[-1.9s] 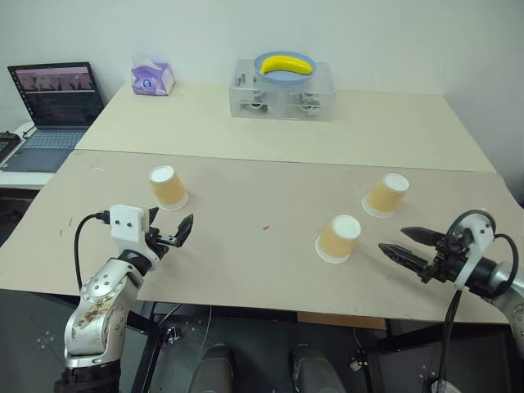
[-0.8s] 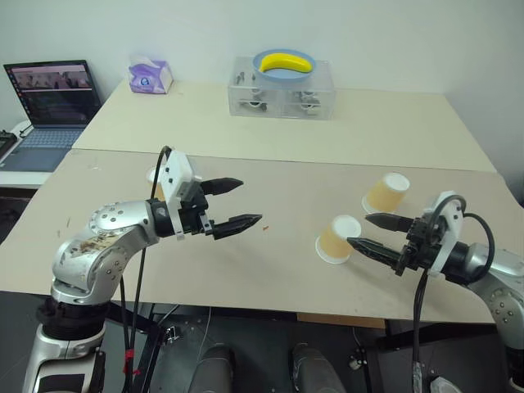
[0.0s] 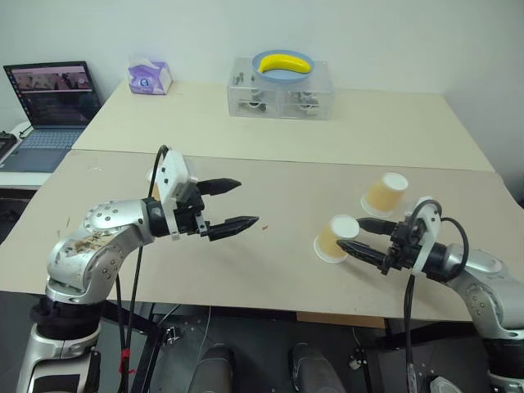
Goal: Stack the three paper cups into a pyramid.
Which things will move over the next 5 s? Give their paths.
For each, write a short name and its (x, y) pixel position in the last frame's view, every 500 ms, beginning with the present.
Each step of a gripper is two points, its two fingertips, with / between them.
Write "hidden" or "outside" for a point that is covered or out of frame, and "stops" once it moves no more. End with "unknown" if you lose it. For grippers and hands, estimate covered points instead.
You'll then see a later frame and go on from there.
yellow paper cup: (337, 238) (337, 234) (311, 212) (267, 204) (245, 213) (245, 215) (244, 219) stops
left gripper: (242, 183)/(259, 218) (229, 188)/(248, 220) (207, 206)/(226, 234) (196, 216)/(217, 242) (200, 214)/(222, 242) (204, 212)/(225, 239) (210, 211)/(229, 238) (221, 219)/(236, 248) stops
right gripper: (355, 220)/(337, 242) (349, 217)/(331, 235) (323, 194)/(304, 213) (276, 185)/(261, 206) (252, 194)/(239, 216) (256, 182)/(245, 203) (296, 165)/(283, 183) (378, 150)/(356, 165) (412, 168)/(384, 178) (415, 176)/(386, 185) (410, 178)/(383, 185)

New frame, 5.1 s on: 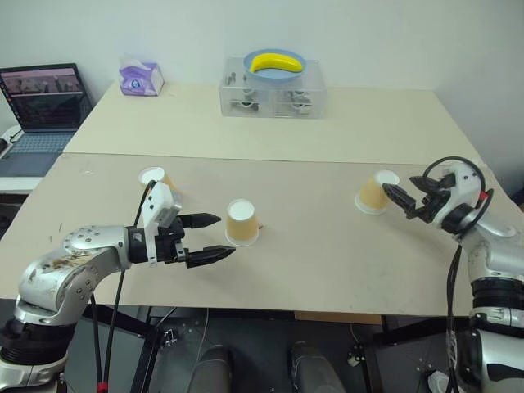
right gripper: (409, 179)/(382, 185) (404, 174)/(378, 182) (402, 173)/(376, 180) (396, 171)/(371, 178) (393, 173)/(370, 182) (394, 168)/(370, 175) (397, 171)/(372, 179) (396, 174)/(371, 183) (395, 176)/(369, 187) (395, 176)/(369, 188) (389, 168)/(366, 179)

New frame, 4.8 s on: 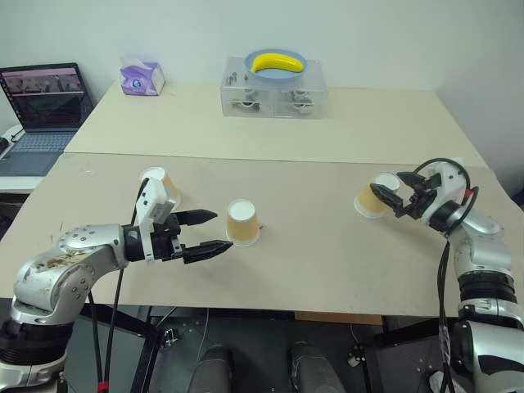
yellow paper cup: (377, 196) (359, 185) (328, 189) (300, 207) (273, 225) (271, 226) (271, 225) (272, 225) (275, 225) stops
left gripper: (218, 214)/(233, 243) (214, 214)/(230, 243) (210, 214)/(227, 242) (209, 214)/(226, 242) (207, 214)/(225, 242) (207, 210)/(226, 237) (207, 203)/(228, 229) (195, 186)/(219, 206) (163, 185)/(194, 194) (132, 183)/(168, 183) (138, 177)/(174, 177)
right gripper: (396, 174)/(370, 184) (378, 161)/(359, 172) (341, 162)/(328, 177) (307, 180)/(298, 199) (273, 197)/(268, 220) (289, 188)/(283, 210) (310, 174)/(303, 196) (326, 157)/(317, 177) (320, 169)/(312, 191) (314, 180)/(307, 205) (316, 181)/(309, 206)

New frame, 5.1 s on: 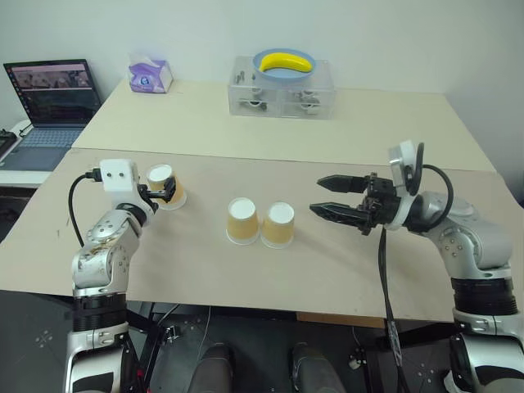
yellow paper cup: (166, 187) (167, 186) (169, 185) (169, 184) (171, 184) (171, 184) (171, 184) (171, 184) (169, 185) (191, 148) (236, 164)
left gripper: (138, 177)/(174, 176) (146, 173)/(180, 173) (147, 146)/(177, 148) (121, 130)/(150, 128) (138, 142)/(168, 140) (146, 152)/(177, 151) (150, 163)/(183, 162) (151, 169)/(184, 169) (152, 170)/(180, 171) (171, 129)/(203, 138) (223, 139)/(247, 161)
right gripper: (317, 182)/(309, 207) (318, 182)/(311, 206) (320, 181)/(312, 206) (321, 183)/(313, 207) (321, 182)/(313, 207) (322, 182)/(313, 207) (323, 182)/(313, 207) (325, 181)/(316, 205) (326, 180)/(316, 205) (328, 183)/(319, 208) (330, 190)/(322, 217)

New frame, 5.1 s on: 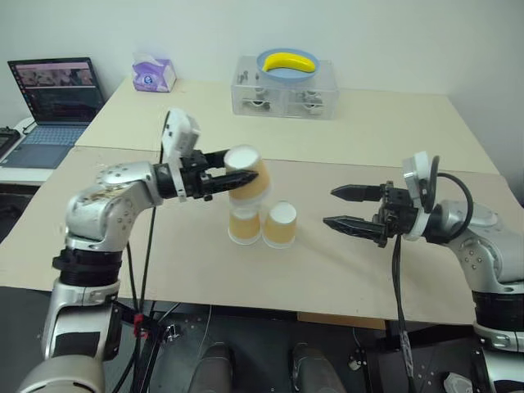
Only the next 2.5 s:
yellow paper cup: (247, 176) (269, 187) (264, 192) stops
left gripper: (237, 150)/(258, 174) (262, 161)/(278, 188) (260, 168)/(273, 192) (244, 131)/(264, 149) (225, 84)/(251, 95) (206, 38)/(239, 40)

